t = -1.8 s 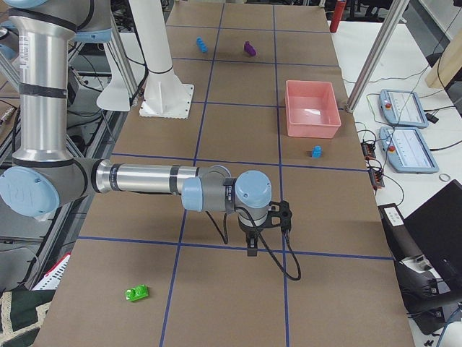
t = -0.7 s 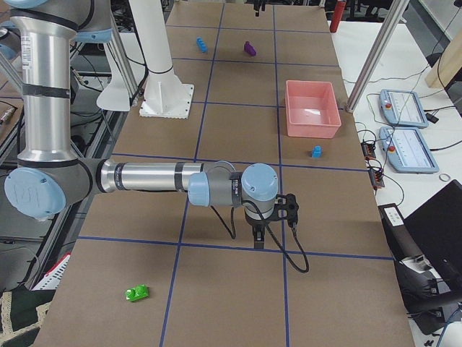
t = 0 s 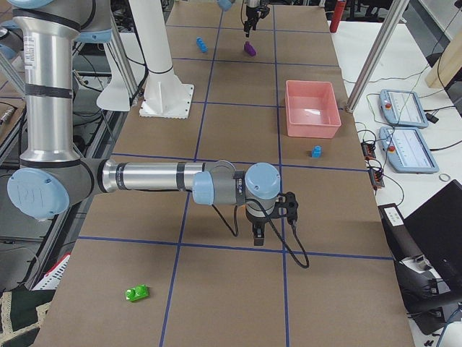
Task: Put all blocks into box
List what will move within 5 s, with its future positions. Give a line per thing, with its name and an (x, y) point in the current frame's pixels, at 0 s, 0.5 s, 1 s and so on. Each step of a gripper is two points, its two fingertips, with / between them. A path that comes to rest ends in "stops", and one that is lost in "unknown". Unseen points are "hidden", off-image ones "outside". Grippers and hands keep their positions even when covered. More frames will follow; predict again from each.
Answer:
purple block: (250, 48) (250, 48) (250, 48) (250, 47) (251, 42) (252, 37) (257, 34) (266, 33) (275, 31) (298, 53) (305, 72)
orange block: hidden hidden hidden (244, 202) (244, 202) (244, 202) (244, 202) (244, 202) (244, 202) (248, 198) (266, 168)
robot's left gripper: (253, 33)/(247, 39) (254, 41)/(247, 47) (251, 45)/(244, 51) (249, 48)/(243, 53) (247, 50)/(244, 52) (246, 41)/(243, 44) (254, 32)/(253, 34) (261, 29)/(261, 30) (268, 33)/(268, 34) (295, 57)/(297, 58) (306, 80)/(308, 82)
robot's right gripper: (257, 213)/(258, 239) (258, 210)/(258, 236) (258, 209)/(258, 234) (259, 205)/(259, 231) (257, 193)/(259, 217) (256, 178)/(259, 199) (252, 181)/(255, 200) (246, 190)/(248, 208) (241, 197)/(242, 208) (243, 196)/(244, 203) (259, 176)/(259, 184)

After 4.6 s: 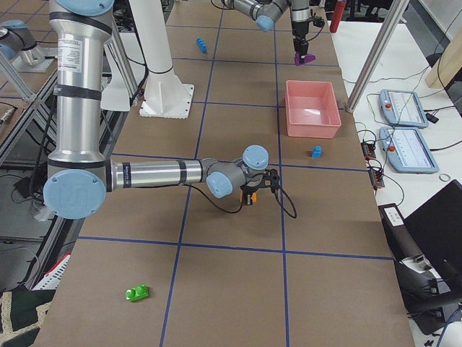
purple block: (305, 59) (305, 77) (306, 95) (306, 108) (306, 108) (306, 108) hidden hidden hidden hidden hidden
orange block: (249, 197) (271, 159) (293, 121) (310, 91) (315, 96) (318, 103) hidden hidden hidden hidden hidden
small blue block: (316, 152) (316, 152) (316, 152) (316, 152) (316, 152) (316, 152) (316, 152) (316, 152) (316, 152) (319, 149) (323, 143)
robot's left gripper: (299, 63)/(301, 65) (306, 82)/(308, 84) (299, 78)/(304, 82) (289, 53)/(292, 57) (264, 34)/(262, 39) (245, 27)/(241, 32) (237, 29)/(232, 34) stops
robot's right gripper: (246, 194)/(246, 201) (266, 168)/(266, 176) (299, 119)/(299, 127) (307, 89)/(306, 96) (313, 86)/(313, 92) (319, 98)/(320, 107) (321, 111)/(325, 124) (320, 133)/(325, 147) (317, 143)/(321, 156) (311, 149)/(314, 161) (314, 153)/(315, 160)

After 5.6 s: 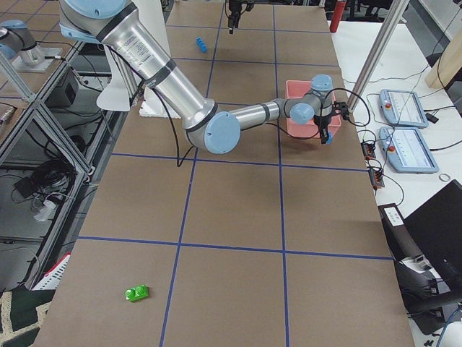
small blue block: (328, 137) (330, 105) (323, 101) (316, 113) (312, 119) stops
long blue block: (201, 45) (201, 45) (201, 45) (201, 45) (201, 45) (201, 45) (201, 45) (201, 44) (201, 41) (201, 38) (218, 36)
robot's left gripper: (235, 30)/(231, 36) (227, 31)/(220, 37) (215, 31)/(206, 37) (210, 33)/(200, 38) (205, 36)/(196, 42) (205, 40)/(195, 46) (204, 43)/(194, 49) (203, 46)/(195, 51) (201, 48)/(197, 50) (199, 42)/(196, 44) (215, 39)/(213, 41)
robot's right gripper: (322, 137)/(324, 142) (324, 106)/(325, 111) (318, 99)/(318, 104) (313, 105)/(313, 110) (314, 100)/(315, 112) (317, 94)/(318, 107) (311, 90)/(314, 102) (311, 88)/(314, 100) (312, 89)/(316, 101) (303, 109)/(309, 122) (275, 142)/(281, 158)

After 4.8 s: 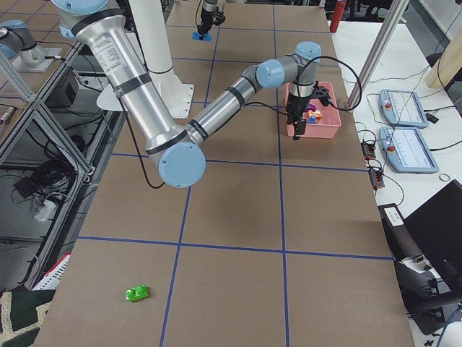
long blue block: (201, 37) (235, 34) (268, 32) (297, 36) (313, 60) (318, 83) (304, 105) (301, 111) stops
robot's left gripper: (204, 40)/(202, 42) (231, 36)/(229, 38) (265, 29)/(265, 31) (302, 38)/(303, 39) (321, 64)/(324, 66) (321, 80)/(324, 82) (320, 80)/(324, 84) (318, 78)/(324, 84) (317, 77)/(324, 83) (316, 79)/(322, 85) (314, 79)/(320, 86)
robot's right gripper: (289, 126)/(295, 141) (261, 164)/(266, 182) (228, 201)/(233, 222) (200, 231)/(206, 254) (183, 248)/(188, 273) (167, 265)/(171, 290) (152, 272)/(155, 298) (138, 273)/(139, 299) (142, 279)/(143, 298) (145, 284)/(146, 301) (144, 286)/(145, 298)

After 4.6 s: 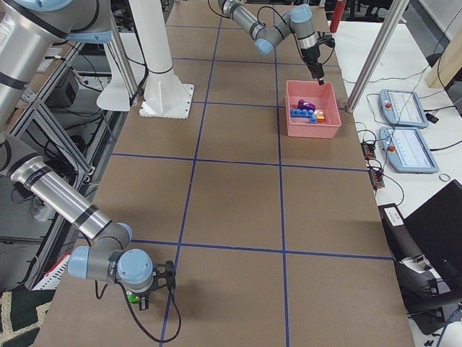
green block: (137, 295) (136, 294) (145, 285) (183, 257) (227, 225) (268, 191) (293, 144) (304, 112) (310, 99) (307, 115) (303, 115)
robot's left gripper: (315, 79)/(321, 85) (314, 80)/(320, 86) (314, 79)/(319, 85) (304, 74)/(309, 80) (285, 54)/(286, 62) (275, 41)/(274, 50) (271, 34)/(267, 44) (271, 22)/(265, 31) (273, 18)/(268, 26) (272, 17)/(267, 25) (272, 13)/(268, 21)
robot's right gripper: (145, 285)/(146, 300) (144, 286)/(145, 298) (151, 280)/(151, 290) (177, 249)/(178, 259) (226, 225)/(228, 234) (277, 184)/(279, 193) (303, 131)/(304, 138) (311, 100)/(312, 106) (319, 90)/(319, 95) (322, 87)/(323, 98) (331, 82)/(335, 97)

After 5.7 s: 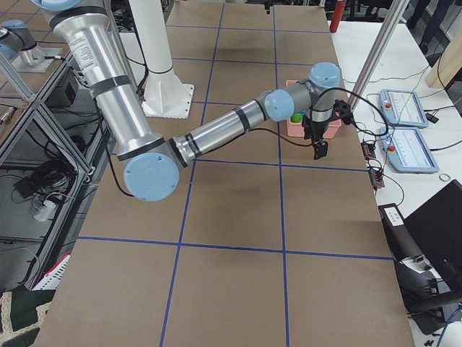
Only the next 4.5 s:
robot's left gripper: (270, 8)/(267, 15) (266, 4)/(263, 11) (256, 2)/(253, 10) (255, 3)/(252, 10) (255, 3)/(253, 10) (254, 4)/(252, 11) (253, 4)/(252, 11) (250, 3)/(249, 10) (252, 4)/(250, 10) (256, 3)/(254, 10)
robot's right gripper: (298, 155)/(307, 174) (263, 198)/(268, 221) (235, 228)/(238, 253) (231, 223)/(231, 249) (230, 210)/(230, 235) (233, 209)/(233, 235) (244, 212)/(244, 238) (249, 215)/(249, 241) (251, 218)/(251, 243) (252, 218)/(252, 244)

